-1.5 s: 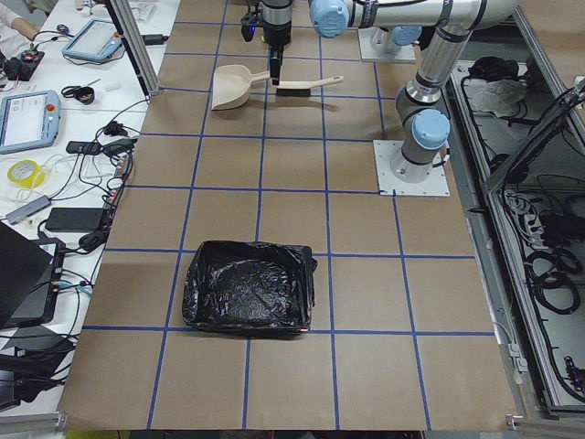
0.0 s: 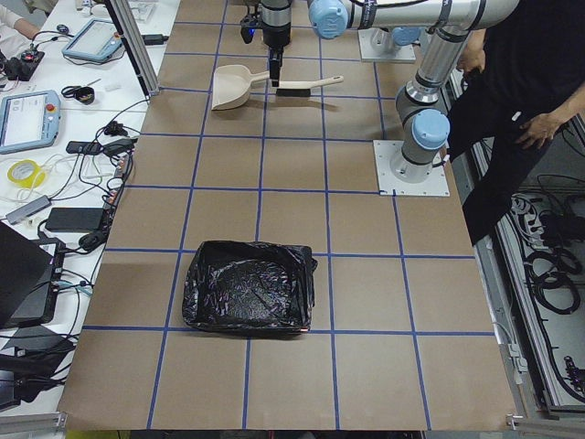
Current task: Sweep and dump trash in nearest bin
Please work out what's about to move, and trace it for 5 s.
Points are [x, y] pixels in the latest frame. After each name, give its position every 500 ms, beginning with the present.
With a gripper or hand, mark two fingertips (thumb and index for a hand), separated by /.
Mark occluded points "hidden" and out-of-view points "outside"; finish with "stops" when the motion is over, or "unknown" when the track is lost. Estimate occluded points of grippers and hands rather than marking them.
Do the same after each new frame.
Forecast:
standing person's right hand: [521, 127]/[516, 143] outside outside outside [565, 269]/[553, 282] [567, 299]/[556, 309] [569, 325]/[558, 331] outside outside outside outside
robot's left gripper: [276, 87]/[279, 68] [276, 88]/[279, 69] [279, 95]/[282, 76] [291, 97]/[293, 78] [303, 94]/[304, 82] [316, 91]/[318, 74] [327, 87]/[329, 70] [332, 87]/[333, 72] [335, 86]/[336, 70] [333, 86]/[334, 71] [331, 89]/[332, 75]
robot's right gripper: outside outside outside outside outside [262, 17]/[265, 4] [260, 38]/[262, 26] [267, 51]/[268, 38] [262, 60]/[264, 48] [258, 76]/[260, 64] [264, 88]/[265, 76]

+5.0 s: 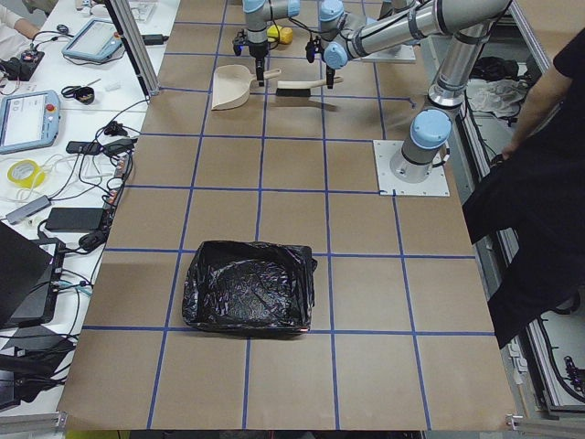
beige hand brush with black bristles: [303, 87] [303, 86] [303, 86] [303, 85] [303, 84] [303, 83] [303, 88] [291, 93] [278, 98] [266, 102] [262, 97]
beige dustpan: [236, 86] [236, 85] [236, 84] [236, 83] [236, 83] [237, 84] [237, 84] [237, 75] [237, 66] [239, 55] [248, 35]
robot's left gripper: [331, 89]/[332, 75] [329, 91]/[330, 77] [329, 88]/[329, 83] [330, 86]/[330, 82] [332, 82]/[332, 77] [329, 83]/[330, 79] [330, 88]/[331, 84] [326, 95]/[327, 90] [310, 101]/[310, 96] [297, 101]/[297, 96] [293, 97]/[292, 91]
robot's right gripper: [264, 88]/[265, 76] [266, 87]/[267, 80] [266, 85]/[266, 81] [266, 81]/[266, 80] [267, 83]/[267, 78] [268, 84]/[267, 75] [267, 83]/[267, 75] [267, 80]/[267, 76] [266, 71]/[266, 67] [272, 42]/[270, 38] [277, 12]/[273, 9]

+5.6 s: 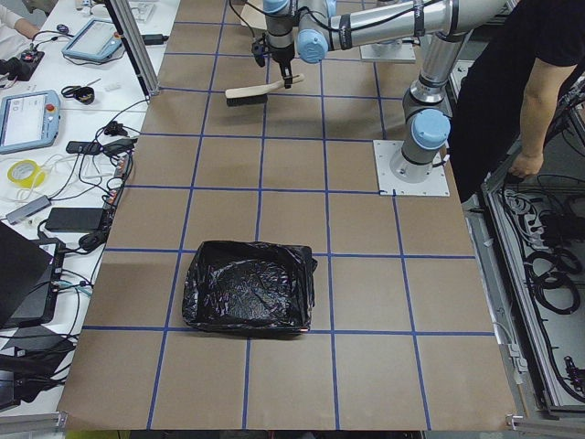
beige hand brush with black bristles: [258, 91] [261, 79] [264, 67] [270, 58] [278, 51] [279, 48] [280, 45] [280, 42] [279, 36] [279, 31] [278, 24]
beige dustpan: [259, 13] [264, 12] [269, 11] [271, 10] stops
yellow sponge: hidden hidden [274, 31] [274, 31] [274, 31] [274, 31] [274, 31] [274, 30] [275, 25] [275, 21] [275, 17]
orange-yellow potato-shaped lump: hidden hidden [285, 36] [285, 36] [285, 36] [285, 35] [286, 34] [287, 33] [289, 31] [291, 28] [293, 26]
robot's left gripper: [289, 89]/[287, 84] [289, 76]/[287, 71] [295, 66]/[293, 62] [301, 55]/[299, 50] [307, 47]/[305, 43] [309, 43]/[307, 39] [306, 41]/[304, 37] [308, 39]/[306, 35] [304, 34]/[303, 30] [302, 28]/[300, 24] [304, 24]/[303, 19]

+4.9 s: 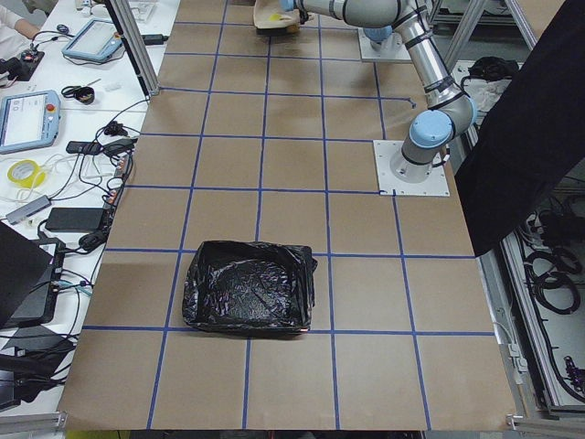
beige hand brush with black bristles: [278, 27] [280, 18] [282, 15] [285, 23] [289, 30] [294, 31] [300, 32] [297, 30] [289, 26] [282, 23] [280, 22]
orange-yellow potato-shaped lump: [292, 27] [294, 24] [294, 22] [294, 20] [293, 19] [293, 20] [293, 20] [292, 19] [291, 16] stops
robot's left gripper: [303, 25]/[302, 20] [307, 17]/[305, 12] [306, 6]/[304, 1] [310, 11]/[308, 7] [314, 22]/[312, 18] [316, 21]/[313, 18] [321, 19]/[318, 16] [323, 13]/[319, 10] [319, 18]/[316, 14] [308, 21]/[307, 16] [303, 17]/[302, 13]

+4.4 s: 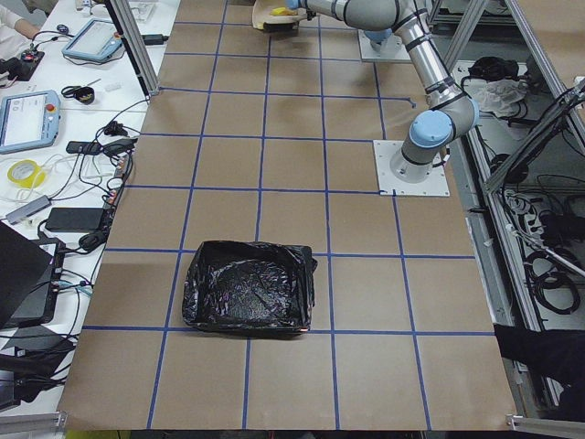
beige hand brush with black bristles: [282, 23] [280, 22] [278, 21] [277, 29] [276, 46] [275, 62] [281, 76] [293, 83] [296, 83] stops
robot's left gripper: [309, 21]/[308, 17] [302, 18]/[302, 13] [307, 16]/[306, 12] [297, 23]/[295, 19] [277, 41]/[276, 37] [290, 61]/[290, 57] [310, 76]/[310, 72] [320, 81]/[320, 77] [323, 80]/[323, 76] [325, 83]/[325, 78] [326, 86]/[326, 81]

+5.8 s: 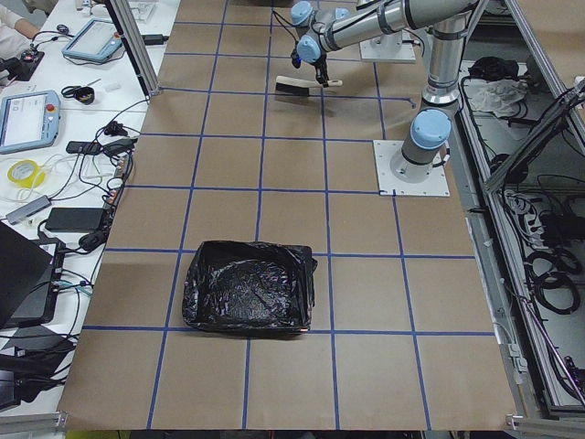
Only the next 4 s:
robot's left gripper: [327, 88]/[327, 82] [317, 80]/[318, 69] [297, 69]/[298, 52] [269, 72]/[273, 54] [271, 78]/[273, 59] [282, 84]/[283, 67] stops

